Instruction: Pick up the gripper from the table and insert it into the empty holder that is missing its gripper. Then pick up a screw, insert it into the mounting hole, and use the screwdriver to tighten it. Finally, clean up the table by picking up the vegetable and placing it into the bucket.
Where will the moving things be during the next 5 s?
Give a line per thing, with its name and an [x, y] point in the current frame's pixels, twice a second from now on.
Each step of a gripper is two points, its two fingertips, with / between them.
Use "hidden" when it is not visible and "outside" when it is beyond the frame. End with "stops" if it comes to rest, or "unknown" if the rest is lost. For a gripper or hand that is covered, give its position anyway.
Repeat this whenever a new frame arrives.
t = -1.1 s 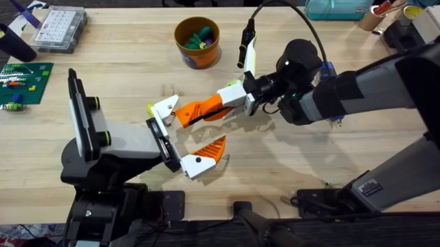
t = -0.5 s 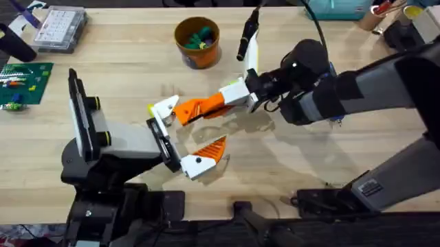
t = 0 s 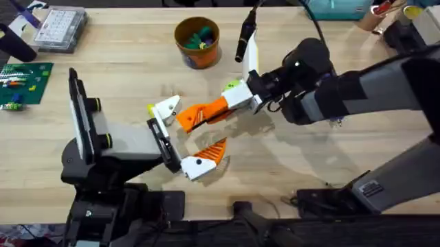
orange ribbed gripper finger: [202, 115] [201, 111] [201, 110] [200, 110] [197, 110] [193, 110] [191, 108] stops
right gripper: [203, 114]/[207, 121] [202, 108]/[205, 116] [200, 108]/[204, 116] [198, 108]/[203, 117] [193, 109]/[198, 117] [188, 107]/[194, 116] [184, 105]/[191, 113] [182, 105]/[189, 113] stops

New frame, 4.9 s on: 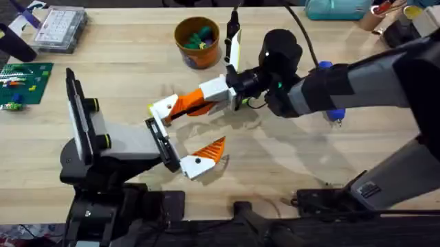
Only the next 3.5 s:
left gripper: [225, 136]/[210, 103] [227, 141]/[210, 106] [228, 145]/[210, 108] [229, 146]/[210, 109] stops
right gripper: [180, 105]/[188, 114] [179, 102]/[189, 115] [179, 96]/[192, 111] [189, 76]/[197, 89] [200, 51]/[206, 62] [217, 14]/[229, 30] [237, 41]/[247, 50] [256, 68]/[266, 71]

